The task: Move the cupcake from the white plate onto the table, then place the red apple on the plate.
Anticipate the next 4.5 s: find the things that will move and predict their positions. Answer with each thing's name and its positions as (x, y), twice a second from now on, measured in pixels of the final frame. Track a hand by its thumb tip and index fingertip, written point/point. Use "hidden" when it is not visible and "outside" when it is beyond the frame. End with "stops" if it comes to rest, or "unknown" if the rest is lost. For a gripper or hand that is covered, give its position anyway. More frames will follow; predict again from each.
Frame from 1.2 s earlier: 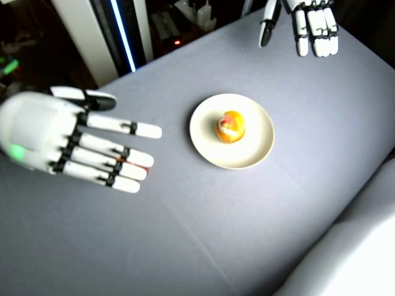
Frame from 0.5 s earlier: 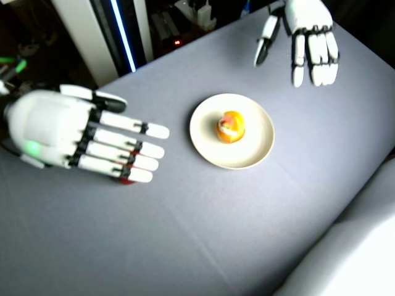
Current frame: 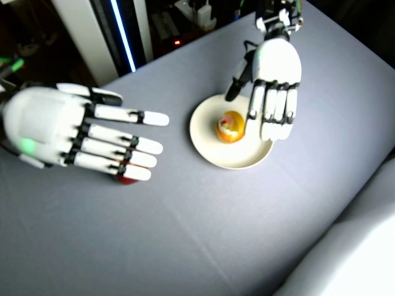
orange frosted cupcake: (230, 127) (232, 126) (242, 111) (267, 78) (272, 72) stops
red apple: (130, 166) (130, 166) (130, 166) (130, 166) (130, 166) (129, 165) (124, 157) hidden hidden (225, 130)
left robot hand: (121, 101)/(168, 120) (123, 105)/(169, 118) (125, 106)/(170, 119) (124, 105)/(169, 122) (117, 116)/(165, 138) (110, 131)/(160, 157) (126, 140)/(163, 161) (188, 116)/(220, 122) (212, 110)/(248, 111) (232, 105)/(271, 102)
right robot hand: (228, 99)/(249, 136) (223, 110)/(240, 143) (232, 106)/(246, 128) (257, 76)/(271, 95) (261, 69)/(278, 89) (257, 67)/(280, 88) (248, 55)/(291, 74) (249, 46)/(293, 57) (251, 47)/(294, 56) (252, 48)/(295, 55)

